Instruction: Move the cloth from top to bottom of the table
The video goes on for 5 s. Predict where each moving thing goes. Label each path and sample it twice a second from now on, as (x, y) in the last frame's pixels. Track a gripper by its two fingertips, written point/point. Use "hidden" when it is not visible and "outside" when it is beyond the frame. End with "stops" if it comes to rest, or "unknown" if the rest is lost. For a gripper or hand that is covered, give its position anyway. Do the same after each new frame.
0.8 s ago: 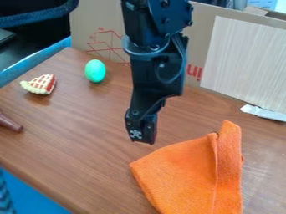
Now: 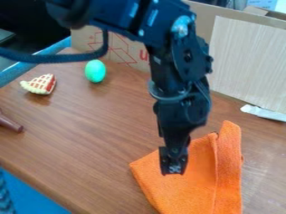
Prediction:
orange cloth: (198, 179) (197, 179) (194, 178) (190, 178) (191, 153) (190, 127) (184, 126) (177, 157) (172, 184) (183, 166) (190, 149)
black robot gripper: (173, 173)/(168, 136) (192, 200)/(180, 163) (188, 200)/(177, 165) (185, 200)/(175, 168) (189, 168)/(177, 143) (191, 136)/(177, 118) (184, 138)/(170, 118) (171, 170)/(162, 146) (161, 204)/(155, 173) (177, 180)/(167, 154) (188, 159)/(175, 137)

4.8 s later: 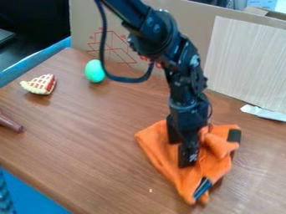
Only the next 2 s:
orange cloth: (190, 156) (191, 139) (191, 121) (180, 149) (168, 176)
black robot gripper: (187, 166)/(175, 143) (189, 148)/(176, 128) (192, 130)/(177, 113) (174, 163)/(164, 139) (157, 196)/(151, 166)

